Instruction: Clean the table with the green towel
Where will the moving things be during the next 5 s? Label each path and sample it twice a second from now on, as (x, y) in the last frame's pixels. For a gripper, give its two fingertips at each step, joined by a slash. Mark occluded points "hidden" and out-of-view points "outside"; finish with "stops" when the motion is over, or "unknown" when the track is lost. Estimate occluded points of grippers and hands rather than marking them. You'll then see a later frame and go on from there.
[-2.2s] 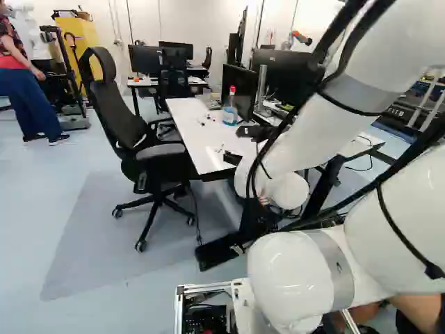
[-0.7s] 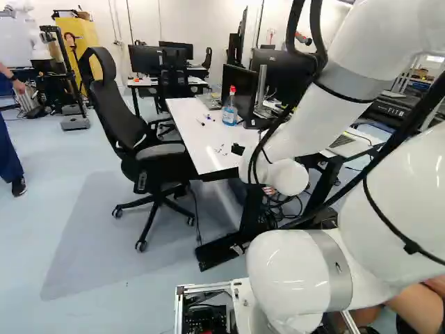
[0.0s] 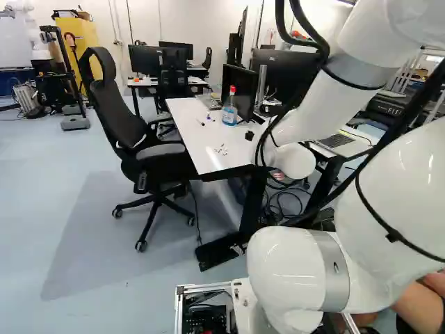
robot's right gripper: (251, 133)/(281, 136) (259, 134)/(288, 138) (265, 136)/(293, 140) (267, 138)/(294, 142) (266, 138)/(292, 142) (265, 139)/(289, 142) (264, 142)/(289, 145) (265, 143)/(287, 146) (273, 144)/(278, 145) (274, 141)/(278, 142) (273, 137)/(277, 137)

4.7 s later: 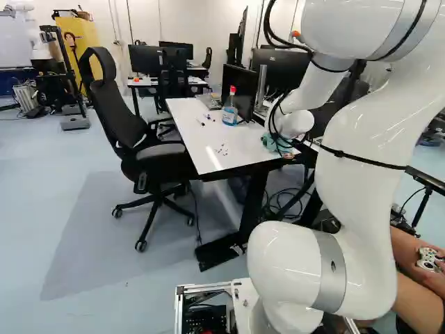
green towel: (276, 142) (272, 139) (266, 136) (259, 133) (253, 129) (244, 129) (237, 130) (235, 134) (235, 137) stops
robot's right gripper: (275, 139)/(279, 140) (271, 135)/(275, 136) (265, 132)/(269, 133) (259, 129)/(263, 129) (251, 125)/(255, 125) (242, 124)/(246, 124) (236, 125)/(240, 125) (235, 131)/(238, 131) (234, 133)/(238, 133) (234, 137)/(238, 137) (234, 138)/(238, 138)

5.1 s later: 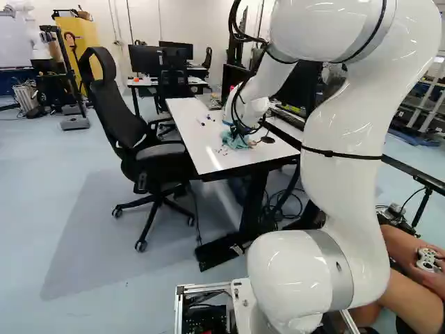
green towel: (235, 140) (235, 140) (234, 140) (228, 141) (219, 142) (214, 145) (218, 147) (225, 149) (232, 150) (235, 146) (230, 143)
robot's right gripper: (234, 138)/(238, 138) (234, 140)/(238, 140) (233, 140)/(237, 140) (225, 140)/(229, 140) (216, 141)/(220, 141) (210, 145)/(214, 144) (213, 150)/(217, 149) (222, 152)/(227, 152) (232, 151)/(236, 151) (235, 147)/(239, 146) (230, 142)/(234, 142)

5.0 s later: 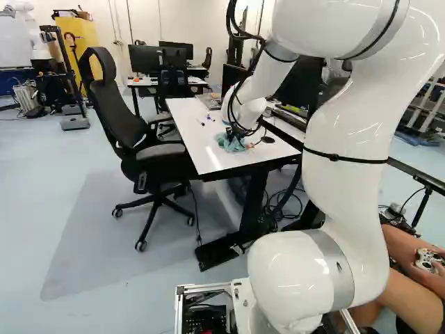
green towel: (230, 143) (224, 140) (220, 143) (216, 146) (212, 149) (216, 151) (220, 153) (222, 156) (223, 158) (226, 156) (230, 155)
robot's right gripper: (230, 142)/(234, 142) (222, 139)/(225, 139) (213, 140)/(217, 140) (209, 144)/(213, 144) (210, 149)/(214, 149) (218, 153)/(222, 152) (219, 150)/(223, 149) (220, 153)/(224, 152) (222, 154)/(227, 154) (223, 152)/(228, 152) (227, 151)/(232, 151)

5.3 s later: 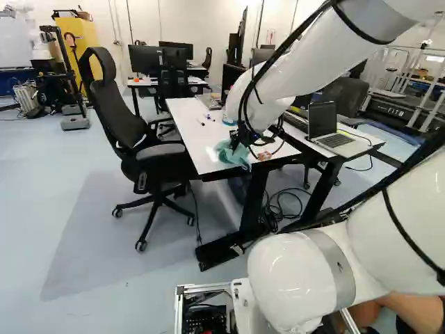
green towel: (232, 154) (238, 146) (238, 140) (236, 137) (237, 138) (238, 139) (238, 141) stops
robot's right gripper: (233, 150)/(237, 149) (239, 142)/(243, 142) (238, 135)/(242, 135) (236, 132)/(240, 132) (237, 133)/(241, 133) (237, 136)/(241, 137) (237, 139)/(240, 139) (237, 141)/(241, 141) stops

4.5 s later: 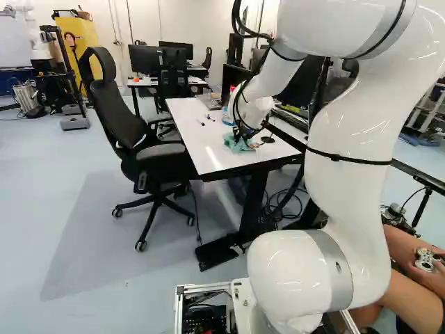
green towel: (238, 142) (236, 142) (229, 141) (221, 141) (219, 145) (224, 148) (230, 146) (235, 144) (228, 141) (220, 140) (216, 143)
robot's right gripper: (237, 143)/(241, 143) (235, 142)/(239, 142) (226, 140)/(230, 140) (217, 140)/(221, 140) (216, 145)/(220, 144) (224, 148)/(228, 148) (233, 148)/(237, 148) (234, 144)/(238, 144) (227, 140)/(231, 140) (218, 139)/(222, 139) (212, 142)/(216, 142)

